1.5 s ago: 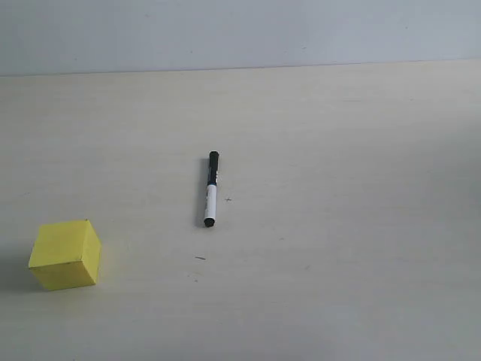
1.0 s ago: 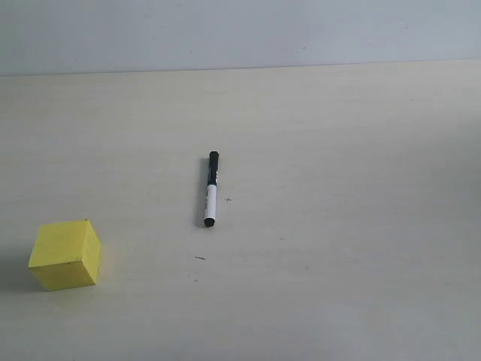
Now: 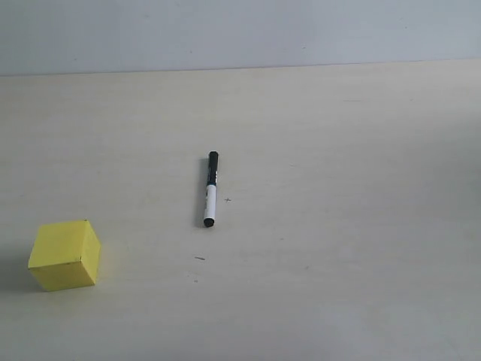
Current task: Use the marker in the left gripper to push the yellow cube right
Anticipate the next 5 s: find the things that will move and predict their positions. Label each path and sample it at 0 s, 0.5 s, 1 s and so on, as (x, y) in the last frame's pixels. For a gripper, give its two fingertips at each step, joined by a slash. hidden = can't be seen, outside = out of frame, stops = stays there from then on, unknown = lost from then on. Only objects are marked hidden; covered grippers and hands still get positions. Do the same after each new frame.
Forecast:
black and white marker: (211, 189) (211, 189) (211, 189) (211, 189) (211, 189) (211, 189) (211, 189) (211, 189) (201, 162) (178, 95) hidden
robot's left gripper: outside outside (74, 66)/(75, 67) (188, 161)/(189, 161) (195, 177)/(230, 184) (196, 183)/(232, 190) (196, 186)/(231, 193) (196, 192)/(230, 199) (207, 194)/(219, 197) (140, 62)/(155, 70) outside

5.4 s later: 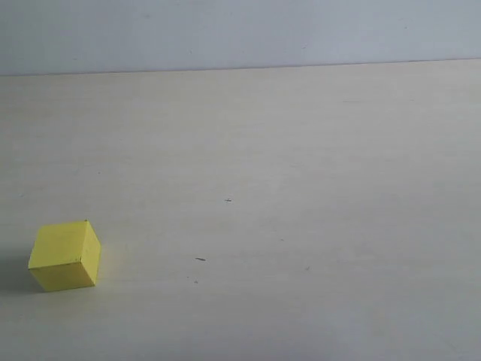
black and white marker: hidden hidden hidden hidden hidden hidden (2, 229) (6, 230) (8, 242) (8, 259) (6, 251)
yellow cube: (65, 255) (65, 255) (65, 255) (65, 255) (65, 255) (65, 255) (65, 255) (65, 255) (70, 255) (76, 255) (76, 255)

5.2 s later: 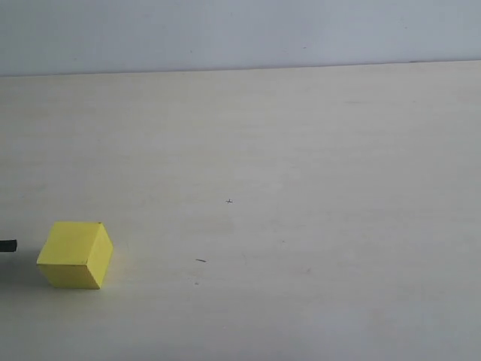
black and white marker: (5, 246) (11, 251) (25, 256) (52, 250) (47, 256) (91, 238) (125, 231) (139, 215) (142, 227) (162, 253) (145, 235)
yellow cube: (76, 255) (81, 255) (120, 254) (152, 250) (154, 250) (194, 238) (219, 240) (224, 239) (233, 237) (240, 238) (242, 238)
robot's left gripper: outside outside outside (39, 244)/(32, 260) (33, 251)/(27, 267) (81, 234)/(77, 250) (117, 228)/(113, 244) (140, 212)/(138, 227) (113, 215)/(110, 230) (154, 248)/(150, 264) (135, 244)/(133, 260)

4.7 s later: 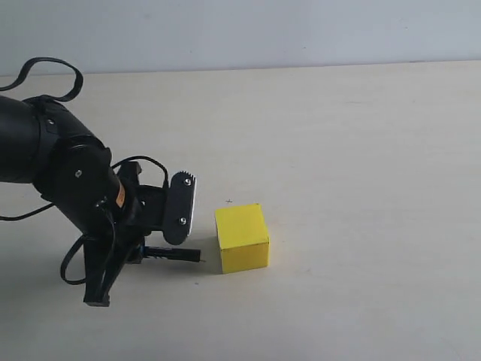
black and white marker: (145, 252) (145, 223) (147, 194) (159, 187) (123, 216) (99, 225) (137, 225) (161, 218) (235, 239) (255, 245) (263, 251)
yellow cube: (242, 238) (242, 238) (242, 238) (242, 238) (242, 238) (242, 238) (270, 234) (289, 232) (314, 240) (337, 242) (359, 243)
robot's left gripper: (139, 249)/(135, 265) (138, 223)/(138, 238) (137, 196)/(141, 211) (151, 190)/(156, 204) (134, 211)/(136, 226) (85, 220)/(81, 236) (141, 229)/(138, 245) (153, 216)/(152, 231) (222, 234)/(221, 249) (198, 246)/(196, 261) (268, 253)/(267, 270)

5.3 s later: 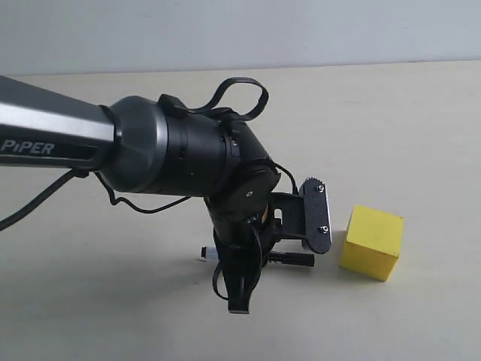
black and white marker: (258, 256) (302, 264) (248, 207) (228, 197) (226, 212) (226, 221) (225, 224) (224, 225) (222, 226) (220, 227) (217, 227)
yellow cube: (371, 242) (388, 244) stops
robot's left gripper: (251, 254)/(250, 270) (300, 262)/(300, 280) (251, 214)/(258, 227) (215, 206)/(231, 208) (227, 226)/(242, 226) (222, 232)/(237, 231) (223, 231)/(237, 230) (223, 231)/(237, 230) (218, 235)/(232, 234) (209, 236)/(241, 234) (205, 234)/(242, 232)

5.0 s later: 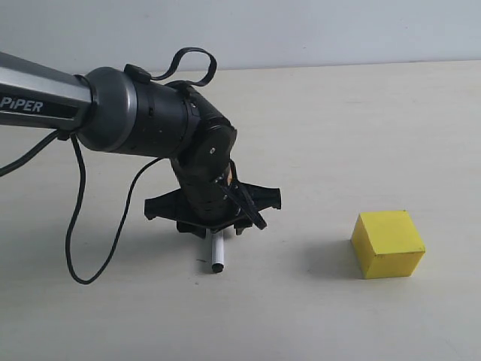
robot's left gripper: (206, 235)/(242, 232) (203, 193)/(241, 196) (204, 126)/(242, 136) (244, 74)/(244, 74) (207, 32)/(208, 33) (120, 35)/(120, 35) outside outside outside outside outside

